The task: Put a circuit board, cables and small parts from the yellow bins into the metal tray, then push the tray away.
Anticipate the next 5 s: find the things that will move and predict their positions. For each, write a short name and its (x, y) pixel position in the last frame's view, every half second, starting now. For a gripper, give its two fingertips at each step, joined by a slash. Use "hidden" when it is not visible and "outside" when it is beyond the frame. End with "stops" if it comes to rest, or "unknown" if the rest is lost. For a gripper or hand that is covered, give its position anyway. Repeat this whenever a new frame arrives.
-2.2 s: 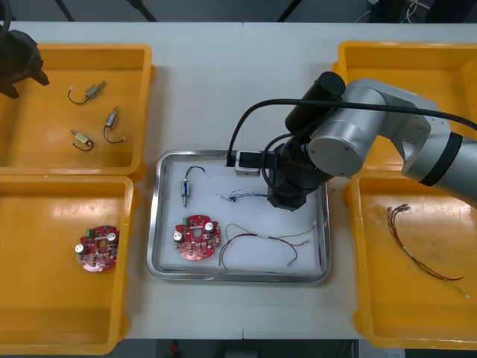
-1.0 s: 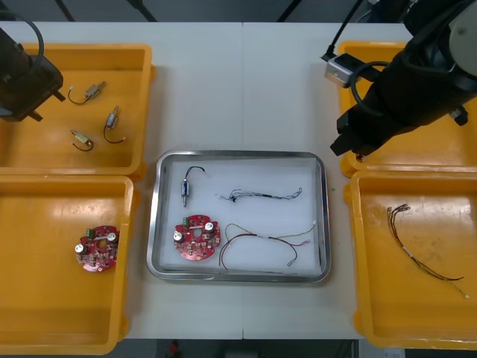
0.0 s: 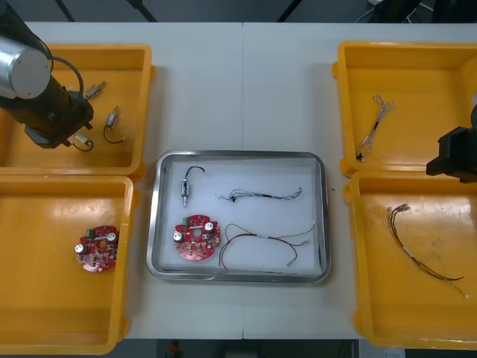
small brass solenoid with black wire: (82, 139) (82, 139) (82, 139) (80, 140) (64, 125) (46, 113) (55, 108) (107, 115) (154, 136) (174, 166) hidden
left gripper: (69, 145)/(90, 128) (72, 147)/(89, 133) (76, 148)/(88, 138) (78, 145)/(84, 139) (61, 130)/(69, 124) (43, 118)/(52, 112) (51, 114)/(60, 108) (103, 121)/(112, 115) (150, 141)/(159, 136) (173, 172)/(182, 169) (186, 183)/(195, 181)
right gripper: (428, 172)/(440, 146) (440, 184)/(452, 159) (452, 197)/(465, 173) (452, 201)/(466, 177) stops

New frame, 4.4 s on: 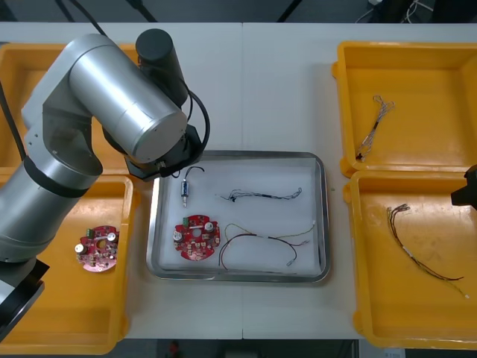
small brass solenoid with black wire: (174, 166) hidden hidden hidden hidden (199, 194) stops
left gripper: (170, 170)/(180, 166) (183, 181)/(193, 179) (196, 192)/(206, 191) (193, 192)/(207, 190) (191, 192)/(209, 189) (185, 184)/(208, 180) (137, 141)/(164, 130) (63, 136)/(83, 118) (0, 155)/(10, 134) outside outside
right gripper: (452, 201)/(466, 177) (452, 201)/(466, 177) (452, 201)/(466, 177) (452, 201)/(466, 177) (452, 201)/(466, 177) (452, 201)/(466, 177) (452, 201)/(466, 177) (447, 201)/(461, 176) (423, 200)/(435, 176) (344, 199)/(348, 178) (291, 210)/(295, 190)

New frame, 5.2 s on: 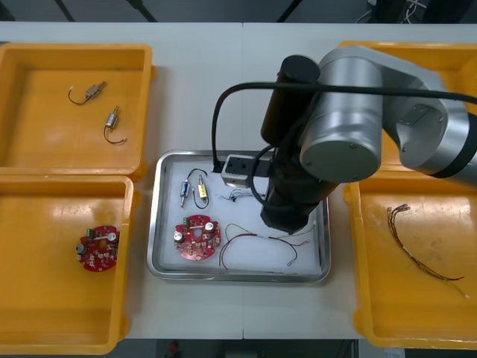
small brass solenoid with black wire: (201, 192) (201, 192) (201, 192) (201, 192) (200, 192) (198, 188) (200, 169) (207, 135) (210, 105) (211, 78) (211, 62)
metal tray: (238, 216) (238, 216) (238, 216) (238, 216) (238, 217) (236, 212) (237, 189) (242, 154) (243, 123) (244, 94) (244, 77)
small silver-blue solenoid with black wire: (188, 186) (188, 186) (188, 186) (188, 186) (187, 187) (185, 183) (186, 164) (194, 130) (197, 100) (199, 74) (199, 59)
round red circuit board: (197, 237) (197, 237) (197, 237) (197, 237) (196, 238) (195, 234) (197, 213) (204, 175) (206, 142) (206, 113) (207, 95)
grey cable bundle: (261, 195) hidden hidden (261, 195) (260, 195) (258, 190) (258, 169) (263, 137) (263, 107) (263, 81) (264, 64)
red, black and yellow cable: (265, 244) (265, 244) (265, 244) (265, 244) (265, 244) (263, 238) (264, 216) (267, 181) (268, 148) (267, 119) (267, 100)
right gripper: (273, 222)/(276, 201) (250, 258)/(250, 238) (245, 274)/(246, 256) (243, 285)/(243, 268) (243, 284)/(243, 274) (243, 277)/(243, 271) (245, 250)/(245, 245) (247, 212)/(247, 207) (246, 177)/(246, 172) (246, 144)/(246, 140) (247, 123)/(247, 119)

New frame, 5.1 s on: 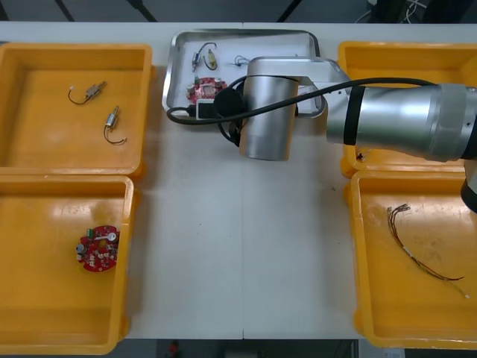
small brass solenoid with black wire: (211, 59) (218, 48) (209, 52) stops
metal tray: (244, 74) (247, 63) (241, 66) stops
small silver-blue solenoid with black wire: (199, 56) (206, 43) (197, 48) stops
round red circuit board: (207, 92) (212, 79) (205, 86) stops
grey cable bundle: (264, 60) (269, 52) (261, 54) stops
red, black and yellow cable: (267, 96) (271, 87) (264, 89) stops
right gripper: (247, 119)/(247, 115) (247, 109)/(247, 104) (243, 114)/(244, 108) (241, 121)/(244, 105) (275, 124)/(277, 108) (315, 127)/(319, 108) (378, 136)/(386, 110) (452, 157)/(467, 128) (466, 176)/(476, 150) (466, 185)/(476, 159) (466, 187)/(476, 162)

